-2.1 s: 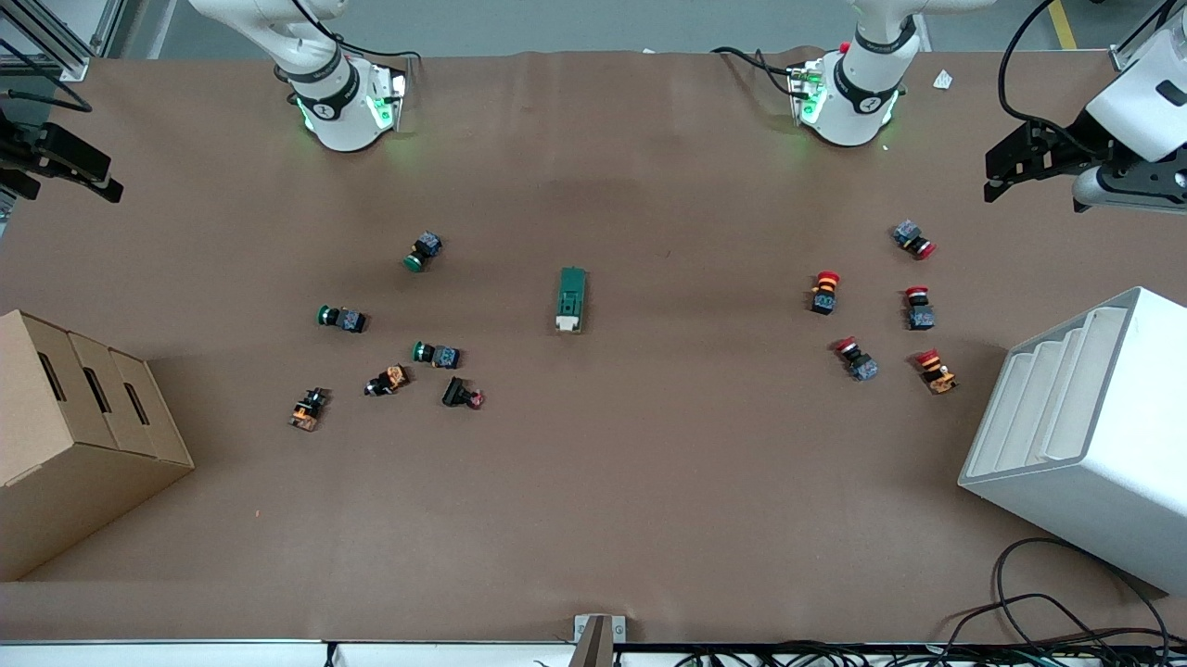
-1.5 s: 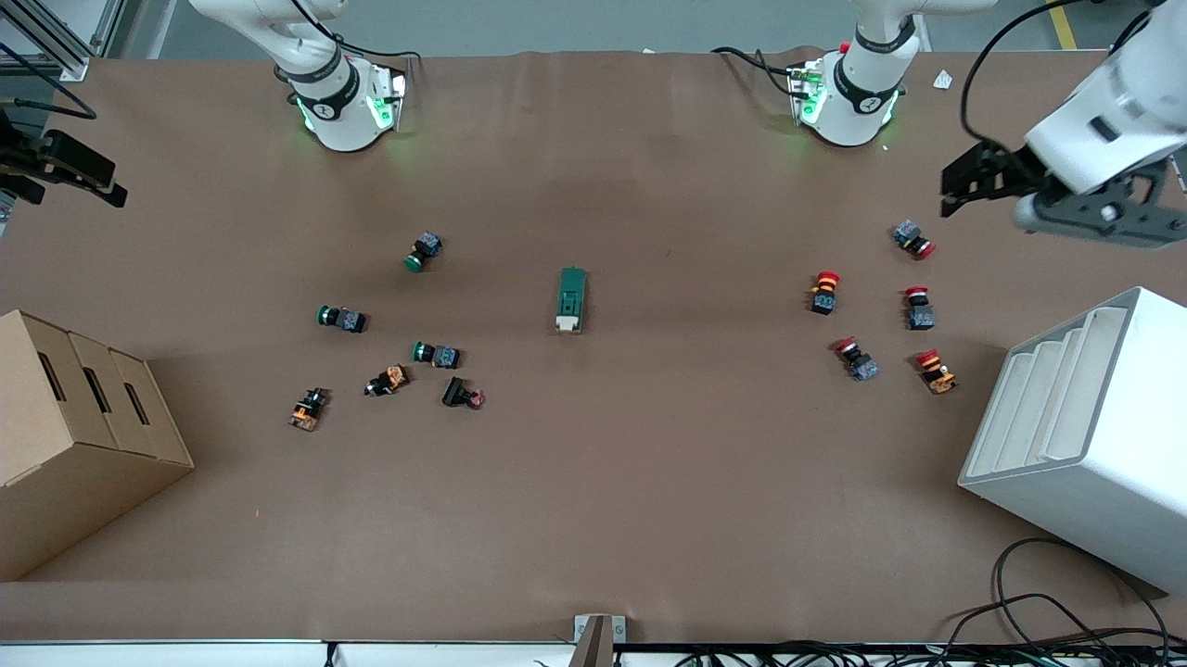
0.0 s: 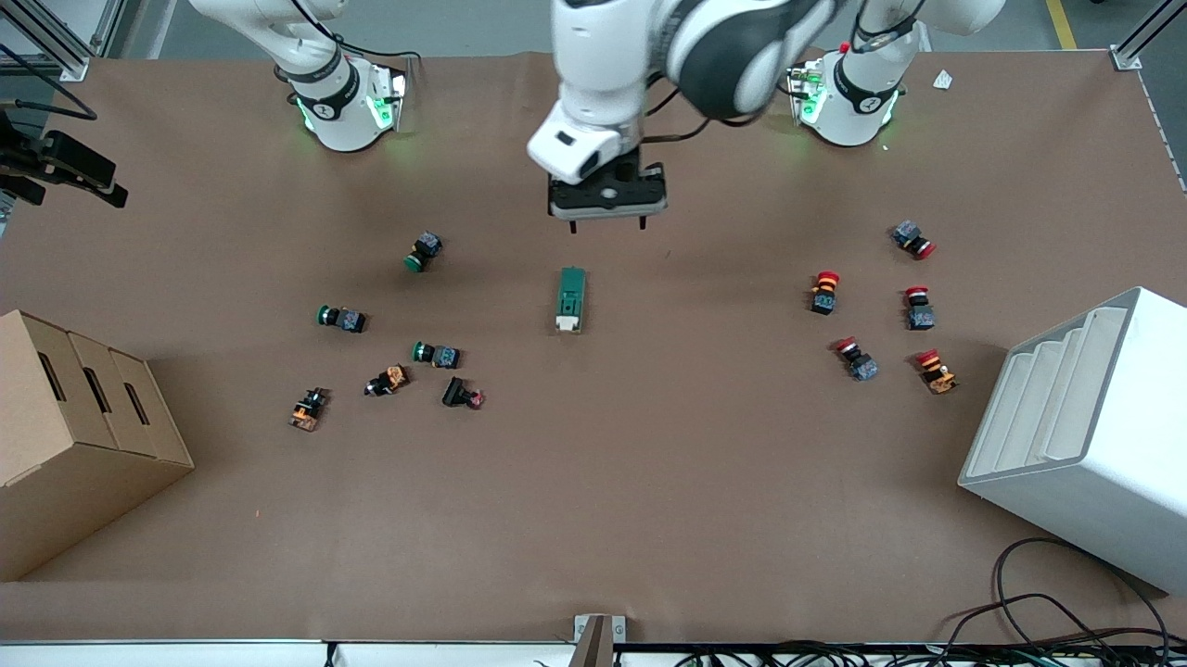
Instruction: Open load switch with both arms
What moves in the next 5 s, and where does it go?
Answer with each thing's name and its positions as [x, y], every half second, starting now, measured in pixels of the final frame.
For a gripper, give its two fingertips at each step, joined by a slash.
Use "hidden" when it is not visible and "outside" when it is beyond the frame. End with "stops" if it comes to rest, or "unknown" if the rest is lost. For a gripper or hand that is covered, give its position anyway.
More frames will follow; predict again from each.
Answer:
robot's left gripper: [575, 229]/[639, 225] [541, 235]/[593, 224] [527, 271]/[575, 261] [546, 276]/[592, 269] [551, 267]/[595, 269] stops
robot's right gripper: [45, 198]/[122, 200] [51, 197]/[128, 197] [54, 195]/[132, 195] [60, 206]/[135, 206] [105, 288]/[172, 290] [284, 289]/[334, 321] [446, 301]/[473, 348] [526, 320]/[535, 368] [547, 303]/[554, 349] [555, 277]/[565, 323] [558, 255]/[570, 302]

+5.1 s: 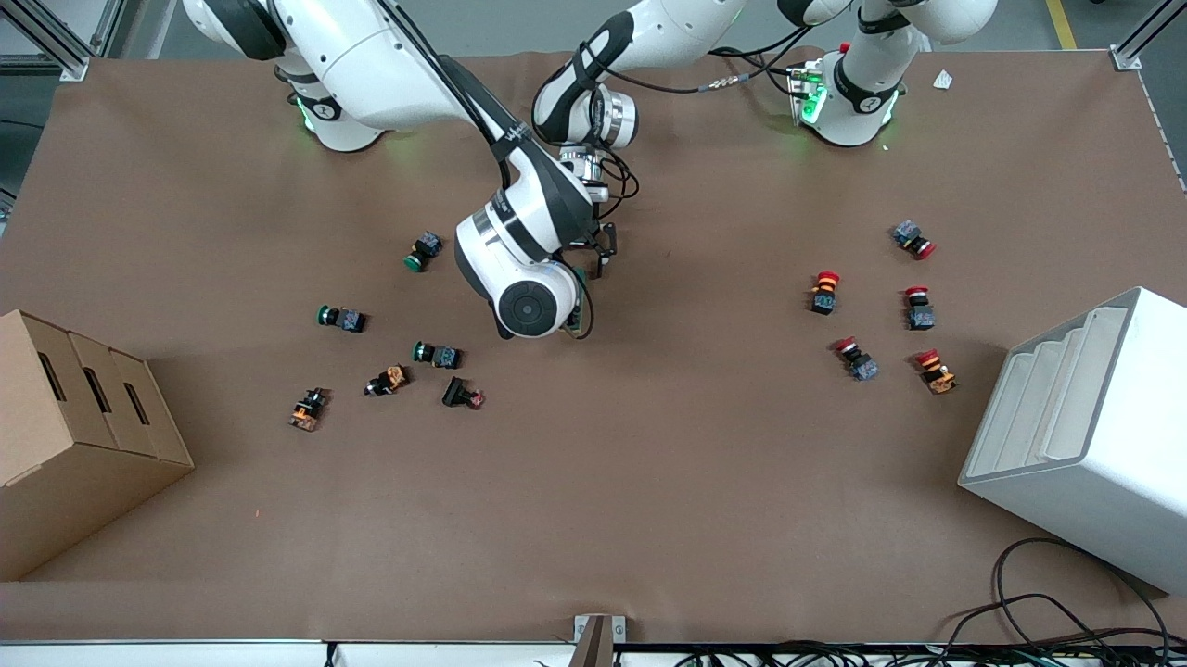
robot's left gripper: [554, 275]/[598, 278] [554, 275]/[598, 278] [554, 275]/[598, 278] [554, 275]/[598, 278] [552, 275]/[596, 272] [526, 266]/[574, 257] [543, 258]/[602, 252] [591, 275]/[656, 265] [729, 306]/[804, 305] [844, 300]/[923, 306] [926, 255]/[1011, 261]
robot's right gripper: [557, 251]/[569, 298] [561, 227]/[574, 273] [559, 229]/[572, 273] [534, 253]/[548, 299] [438, 300]/[471, 345] [276, 339]/[331, 365] [146, 343]/[213, 348] [111, 340]/[180, 344] [108, 334]/[179, 338] [96, 302]/[168, 306] [94, 276]/[167, 280]

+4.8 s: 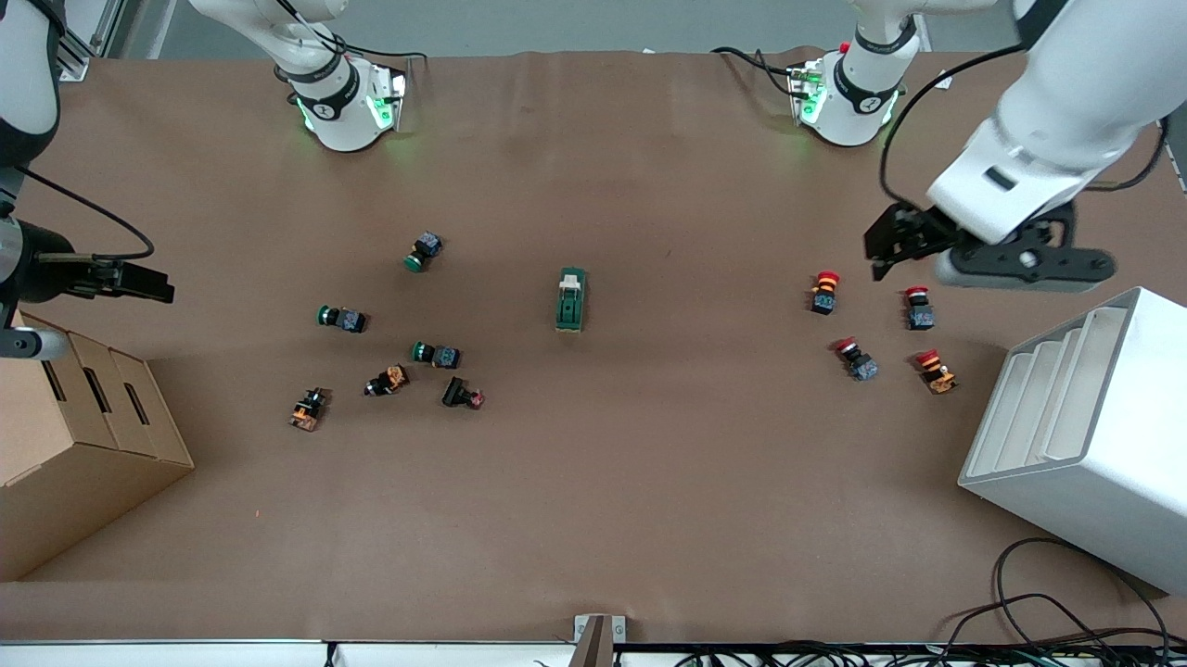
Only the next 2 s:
robot's left gripper: [880, 274]/[963, 280] [967, 236]/[1050, 241] [964, 203]/[1045, 208] [969, 196]/[1051, 199] unknown
robot's right gripper: [96, 290]/[169, 294] [93, 244]/[167, 247] [76, 193]/[153, 196] [54, 184]/[133, 187] unknown

